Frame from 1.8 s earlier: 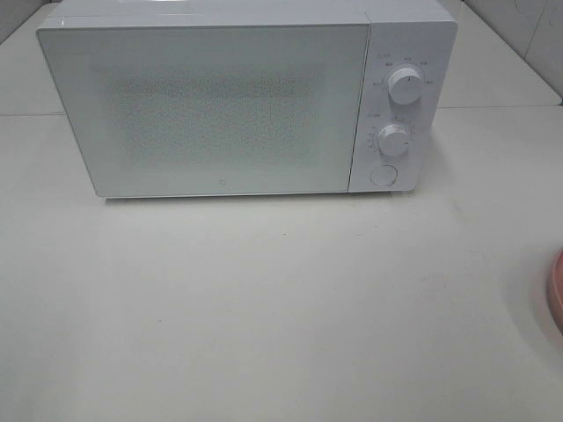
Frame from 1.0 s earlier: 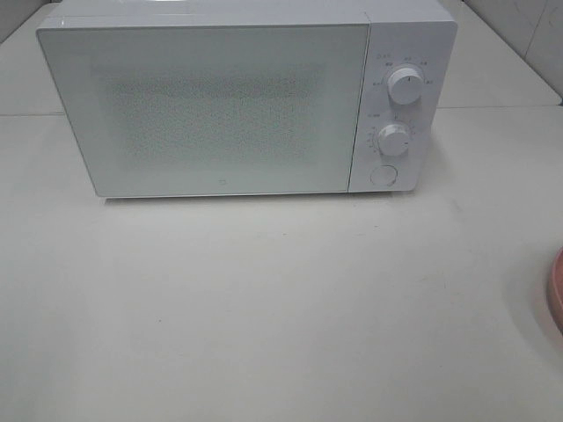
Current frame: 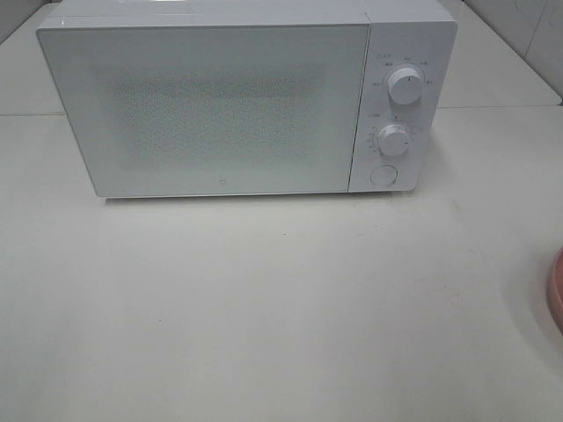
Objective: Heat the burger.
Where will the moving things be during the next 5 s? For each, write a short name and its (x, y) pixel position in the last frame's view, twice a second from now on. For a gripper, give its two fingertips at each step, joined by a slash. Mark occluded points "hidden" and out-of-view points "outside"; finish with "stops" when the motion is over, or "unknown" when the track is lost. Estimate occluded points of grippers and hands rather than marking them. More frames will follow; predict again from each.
black robot gripper: outside outside (545, 83)/(549, 86) (499, 114)/(502, 118) (437, 152)/(439, 158) (421, 175)/(423, 183) (429, 182)/(430, 192) (433, 178)/(434, 186) (422, 185)/(423, 193) (394, 183)/(395, 190) (392, 181)/(393, 188)

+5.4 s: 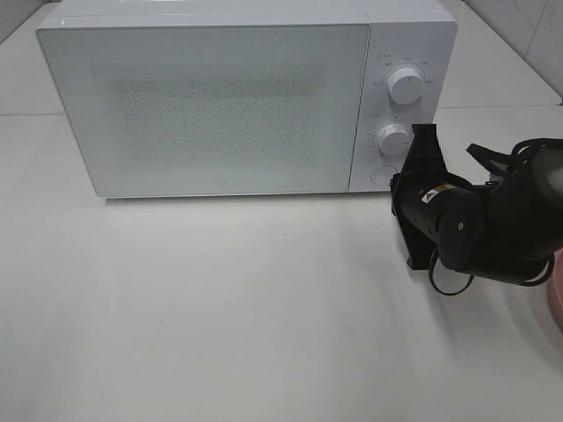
white microwave door: (211, 110) (211, 110) (211, 110) (208, 119) (204, 135) (200, 151) (152, 190) (135, 199) stops
black robot gripper: (391, 179)/(391, 186) (388, 172)/(388, 179) (385, 170)/(385, 177) (380, 170)/(380, 177) (377, 171)/(377, 178) (375, 171)/(375, 178) (373, 171)/(373, 178) (375, 169)/(375, 176) (378, 176)/(379, 183) (378, 197)/(379, 203) (382, 218)/(380, 225)

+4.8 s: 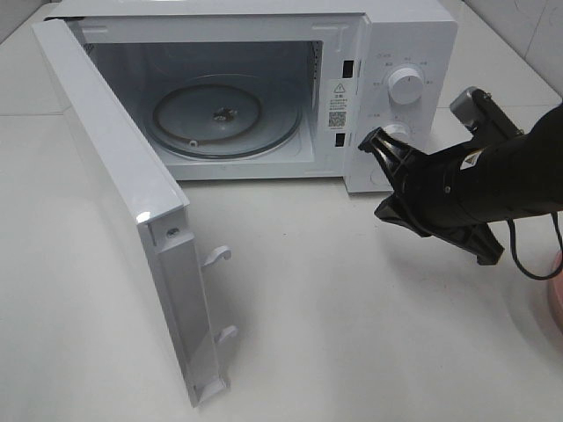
black robot gripper: (376, 209)/(376, 215) (394, 238)/(393, 248) (438, 277)/(444, 295) (515, 262)/(526, 280) (561, 260)/(561, 269) (561, 268)/(561, 272) (554, 270)/(561, 271) (538, 290)/(561, 283) (522, 309)/(561, 296) (520, 313)/(561, 299) (519, 321)/(561, 306)

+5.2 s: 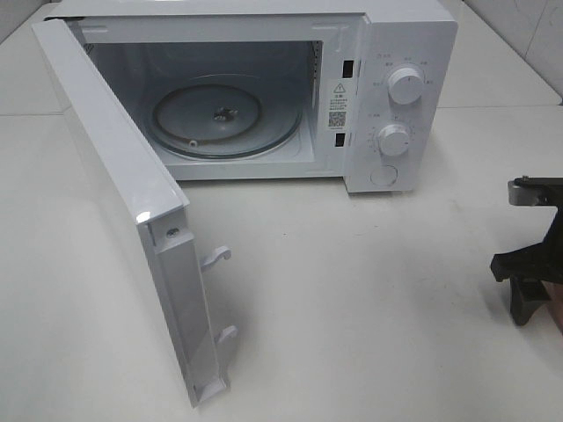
pink plate: (561, 295) (561, 295) (561, 295) (561, 295) (561, 295) hidden hidden hidden hidden (561, 273) (554, 263)
black robot gripper: (519, 325)/(561, 309) (550, 333)/(561, 329) (552, 331)/(561, 327) (551, 332)/(561, 328) (552, 332)/(561, 327) (561, 328)/(561, 323) (561, 313)/(561, 309) (561, 315)/(561, 310) (560, 317)/(561, 311) (545, 315)/(551, 307) (526, 309)/(532, 300)

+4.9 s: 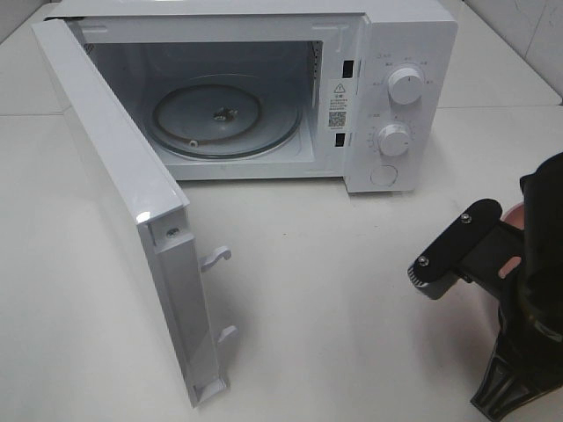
pink plate: (560, 266) (530, 252) (498, 236) (467, 220) (437, 216) (406, 221) (359, 222) (309, 224) (287, 218) (287, 206) (284, 194)
burger with lettuce and cheese: hidden (561, 218) (518, 197) (479, 181) (441, 176) (401, 180) (352, 179) (300, 177) (277, 170) (277, 160) (275, 148)
black robot gripper: (530, 311)/(537, 302) (510, 302)/(515, 292) (488, 286)/(492, 275) (473, 272)/(475, 261) (455, 268)/(456, 257) (436, 273)/(436, 261) (402, 271)/(402, 260) (366, 269)/(364, 258) (354, 258)/(351, 247) (359, 241)/(355, 230) (357, 227)/(354, 217)

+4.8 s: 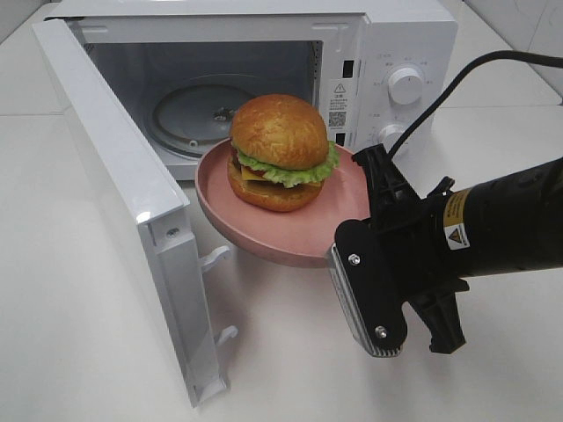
pink plate: (290, 198) (274, 187) (257, 178) (242, 166) (230, 151) (216, 135) (214, 125) (220, 117) (223, 119) (220, 124) (220, 124)
burger with lettuce and cheese: (281, 153) (266, 142) (253, 135) (241, 126) (231, 114) (220, 98) (221, 89) (228, 85) (232, 86) (226, 93) (226, 93)
black robot gripper: (362, 231)/(359, 221) (349, 222)/(346, 211) (324, 211)/(321, 201) (301, 197)/(297, 188) (279, 180)/(276, 171) (258, 160)/(256, 151) (249, 149)/(247, 140) (247, 144)/(245, 135) (244, 146)/(242, 137) (243, 150)/(239, 133) (259, 164)/(254, 133)

